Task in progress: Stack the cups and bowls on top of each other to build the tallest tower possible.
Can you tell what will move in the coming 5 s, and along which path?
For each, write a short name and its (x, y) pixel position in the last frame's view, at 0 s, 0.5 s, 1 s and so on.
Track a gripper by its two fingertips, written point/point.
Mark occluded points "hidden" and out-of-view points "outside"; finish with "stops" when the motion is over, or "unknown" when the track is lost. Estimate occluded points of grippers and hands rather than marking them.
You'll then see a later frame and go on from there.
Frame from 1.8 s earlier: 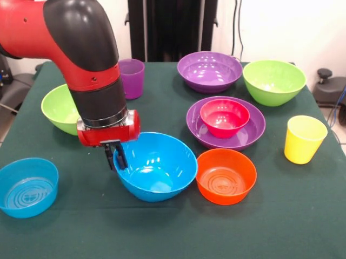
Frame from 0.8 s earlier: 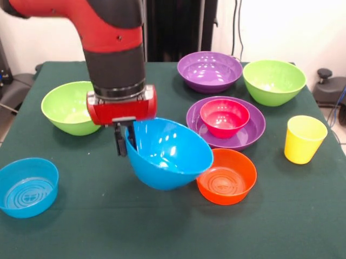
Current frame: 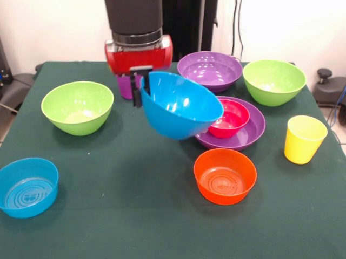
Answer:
large blue bowl: (181, 105) (192, 88) (217, 70) (231, 61) (230, 70) (228, 89) (234, 97) (242, 94) (238, 90) (228, 95) (234, 83)
gripper: (140, 111)/(140, 111) (156, 91)/(156, 91) (183, 72)/(183, 72) (201, 56)/(201, 56) (198, 62)/(198, 62) (193, 87)/(193, 87) (199, 96)/(199, 96) (208, 92)/(208, 92) (207, 87)/(207, 87) (196, 91)/(196, 91) (198, 85)/(198, 85)

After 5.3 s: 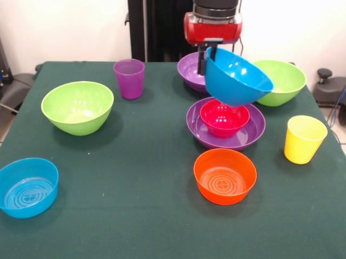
large blue bowl: (238, 77) (243, 71) (243, 71) (243, 71) (243, 71) (239, 77) (225, 84) (214, 87) (214, 88) (213, 88) (220, 92)
gripper: (207, 75)/(207, 75) (213, 67)/(213, 67) (213, 67)/(213, 67) (213, 67)/(213, 67) (213, 67)/(213, 67) (221, 67)/(203, 67) (222, 67)/(202, 67) (222, 67)/(202, 67) (222, 67)/(202, 67) (221, 67)/(202, 67) (205, 75)/(199, 75)

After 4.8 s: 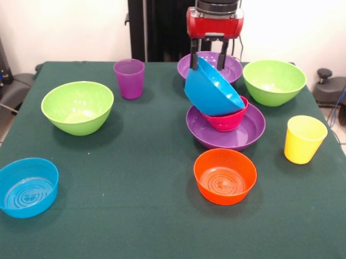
large blue bowl: (213, 87) (230, 100) (229, 96) (234, 95) (244, 90) (247, 87) (244, 87) (246, 86) (248, 84) stops
gripper: (215, 72)/(196, 71) (203, 77)/(203, 77) (205, 78)/(205, 78) (211, 75)/(211, 75) (224, 67)/(224, 67) (225, 62)/(225, 62) (222, 63)/(222, 63) (223, 62)/(223, 62) (226, 61)/(226, 61) stops

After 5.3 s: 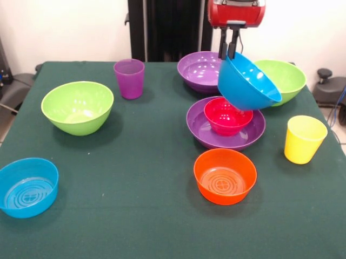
large blue bowl: (249, 82) (248, 90) (247, 96) (240, 96) (230, 96) (233, 96) stops
small pink bowl: (229, 116) (233, 116) (237, 117) (233, 117) (229, 117) stops
gripper: (228, 59)/(228, 59) (239, 59)/(220, 58) (240, 57)/(220, 56) (241, 56)/(221, 55) (241, 56)/(221, 55) (231, 61)/(211, 60) (192, 74)/(171, 72) (156, 82)/(135, 80) (133, 96)/(112, 94) (130, 116)/(110, 115) (144, 124)/(125, 124)

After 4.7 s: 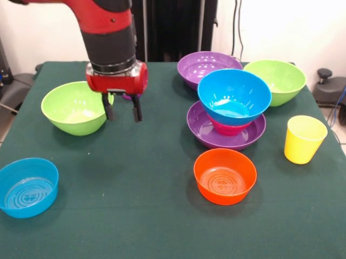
gripper: (136, 121)/(117, 120) (148, 126)/(129, 126) (150, 126)/(130, 126) (135, 120)/(114, 120) (130, 119)/(109, 119) (131, 119)/(110, 119) (108, 103)/(87, 103) (99, 96)/(79, 95) (107, 108)/(86, 107) (121, 149)/(99, 150) (119, 171)/(95, 177)

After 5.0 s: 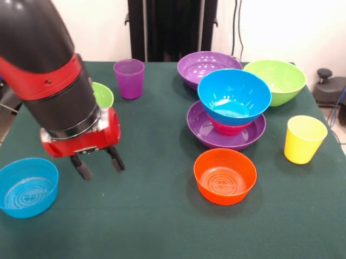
gripper: (120, 170)/(97, 175) (94, 165)/(68, 171) (49, 141)/(19, 146) (15, 160)/outside (13, 178)/outside (37, 179)/(11, 182) (45, 185)/(20, 188) (63, 183)/(38, 187) (81, 166)/(56, 171) (76, 172)/(51, 177) (77, 175)/(51, 180)

